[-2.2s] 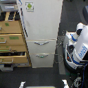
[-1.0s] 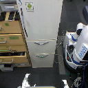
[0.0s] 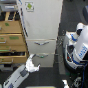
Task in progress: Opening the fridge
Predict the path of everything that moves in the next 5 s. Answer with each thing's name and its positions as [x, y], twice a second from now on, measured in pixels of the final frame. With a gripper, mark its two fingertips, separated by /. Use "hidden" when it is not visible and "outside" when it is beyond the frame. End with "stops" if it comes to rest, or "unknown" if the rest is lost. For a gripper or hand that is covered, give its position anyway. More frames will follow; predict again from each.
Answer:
robot's right gripper: [35, 56]/[39, 64] [35, 42]/[39, 49] [34, 36]/[39, 41] [33, 34]/[38, 38] [27, 28]/[33, 31] [20, 24]/[27, 26] [20, 24]/[27, 26] [22, 24]/[28, 25] [21, 23]/[28, 25] stops

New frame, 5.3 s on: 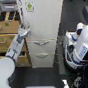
white fridge door: [41, 18] [41, 18] [41, 18] [41, 19] [40, 20] [39, 24] [43, 27] [47, 31] [54, 35] [62, 35] [68, 35]
robot's right gripper: [22, 25]/[27, 27] [22, 27]/[26, 28] [24, 28]/[26, 29] [23, 29]/[24, 29] [23, 34]/[24, 35] [15, 45]/[16, 46] outside/[1, 78] outside [1, 47]/[7, 50] [19, 35]/[25, 40] [34, 31]/[39, 38]

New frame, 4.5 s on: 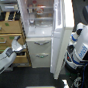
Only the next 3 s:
white fridge door: [62, 35] [68, 35] [72, 33] [74, 28] [75, 25] stops
robot's right gripper: [19, 35]/[25, 40] [34, 31]/[39, 38] [62, 33]/[66, 42] outside outside [64, 59]/[69, 71] [42, 54]/[46, 63]

